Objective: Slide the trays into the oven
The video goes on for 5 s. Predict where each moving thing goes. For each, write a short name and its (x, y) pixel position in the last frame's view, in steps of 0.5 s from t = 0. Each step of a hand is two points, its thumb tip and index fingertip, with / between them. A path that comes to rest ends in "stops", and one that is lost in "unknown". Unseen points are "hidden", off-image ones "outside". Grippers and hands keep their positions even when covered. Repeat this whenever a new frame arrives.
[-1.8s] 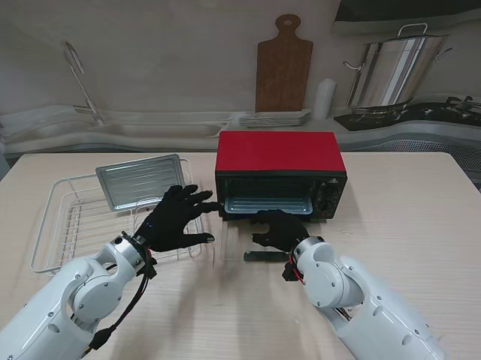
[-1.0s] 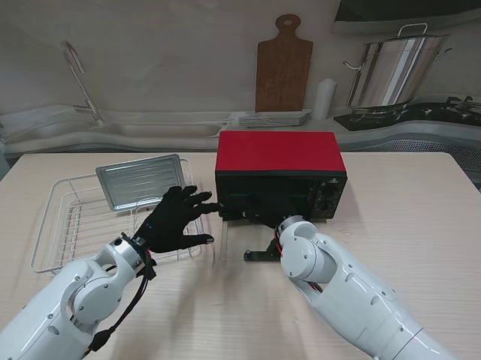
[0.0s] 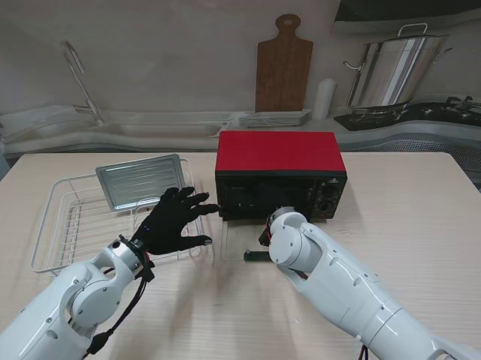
metal baking tray: (143, 182) (143, 182) (143, 182) (143, 182) (143, 182) (143, 182) (143, 182) (143, 182) (143, 182) (141, 179) (143, 169)
left hand: (210, 241)/(219, 208) (210, 241)/(218, 208) (208, 241)/(216, 207) (202, 237)/(207, 202) (174, 219)/(175, 187) (138, 188)/(136, 162) (128, 173)/(125, 151) (125, 165)/(122, 147) (120, 172)/(124, 161) (122, 167)/(125, 157) (120, 160)/(123, 150)
right hand: (239, 205)/(242, 188) (238, 204)/(242, 188) (240, 215)/(240, 194) (243, 236)/(240, 208) (242, 247)/(237, 216) (243, 252)/(237, 222) (243, 253)/(237, 223) (244, 254)/(237, 223) (243, 254)/(237, 223) (245, 254)/(239, 223) (246, 252)/(240, 221)

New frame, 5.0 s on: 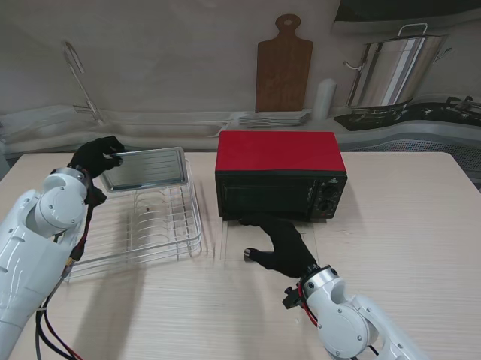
metal baking tray: (143, 169) (154, 184) (167, 198) (194, 212) (213, 216) (219, 219) (224, 221) (227, 220) (233, 218) (249, 216) (260, 221)
left hand: (120, 160)/(123, 150) (128, 174)/(132, 164) (137, 187)/(141, 178) (166, 198)/(170, 189) (184, 200)/(188, 191) (192, 202)/(196, 193) (198, 202)/(203, 192) (199, 201)/(207, 183) (198, 205)/(203, 170) (193, 205)/(196, 168) (200, 217)/(203, 179)
right hand: (246, 252)/(240, 221) (249, 248)/(255, 218) (252, 244)/(268, 215) (251, 245)/(263, 214) (247, 245)/(256, 215) (249, 242)/(256, 222) (251, 239)/(257, 228) (254, 236)/(261, 228) (261, 234)/(267, 227) (276, 232)/(280, 228) (286, 237)/(287, 236)

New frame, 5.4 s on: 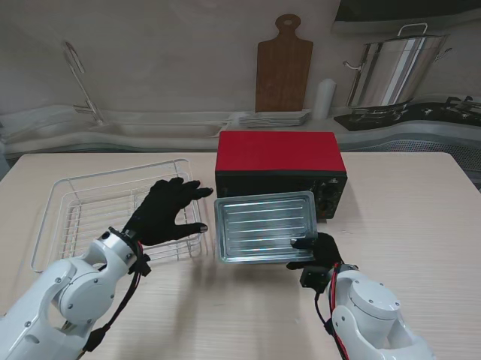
left hand: (207, 228)/(212, 191) (210, 229)/(219, 193) (218, 229)/(226, 194) (224, 231)/(234, 196) (224, 227)/(235, 191) (222, 226)/(233, 191) (224, 227)/(236, 192) stops
right hand: (292, 242)/(289, 245) (293, 245)/(289, 248) (292, 244)/(289, 248) (292, 244)/(288, 248) (288, 241)/(284, 245) (286, 239)/(283, 244) (289, 239)/(286, 243) (289, 235)/(286, 241) (290, 234)/(285, 240) stops

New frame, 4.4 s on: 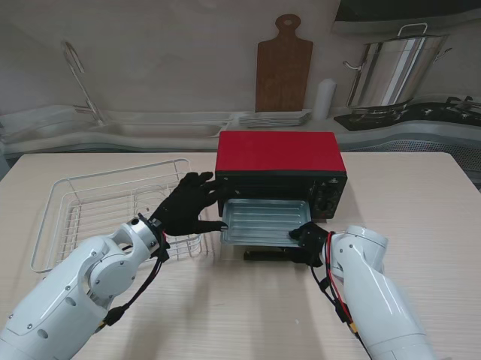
metal baking tray: (267, 223) (267, 221) (267, 220) (266, 219) (266, 217) (266, 215) (267, 214) (267, 213) (267, 214) (267, 213) (267, 210)
right hand: (289, 233)/(285, 238) (290, 232)/(285, 237) (290, 230)/(285, 235) (288, 229)/(284, 235) (287, 228)/(283, 233) (287, 226)/(283, 231) (288, 225)/(284, 230) (288, 224)/(284, 229) (289, 224)/(285, 229) (289, 223)/(285, 228) (289, 219)/(284, 225)

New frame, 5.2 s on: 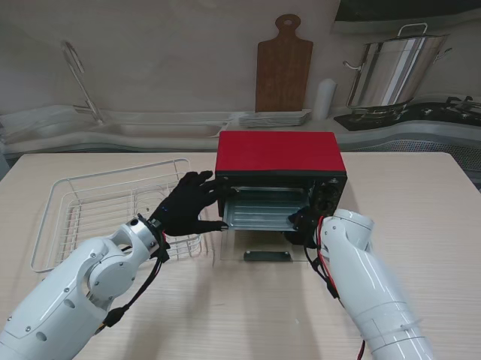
right hand: (289, 218)/(284, 224) (288, 215)/(282, 224) (288, 211)/(280, 224) (290, 209)/(280, 224) (288, 216)/(283, 223) (288, 214)/(282, 222) (287, 213)/(282, 221) (288, 208)/(280, 221) (291, 202)/(278, 222) stops

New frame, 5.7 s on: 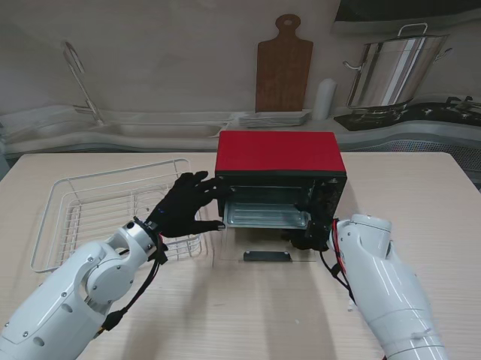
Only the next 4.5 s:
left hand: (224, 227)/(234, 191) (224, 227)/(234, 191) (223, 226)/(233, 189) (222, 227)/(232, 190) (225, 231)/(235, 194) (227, 235)/(237, 198) stops
right hand: (295, 206)/(281, 228) (298, 209)/(286, 232) (303, 214)/(291, 237) (304, 222)/(292, 240) (304, 228)/(291, 242) (301, 233)/(289, 241) (289, 238)/(282, 239) (270, 246)/(269, 238) (259, 252)/(260, 238) (250, 256)/(253, 236)

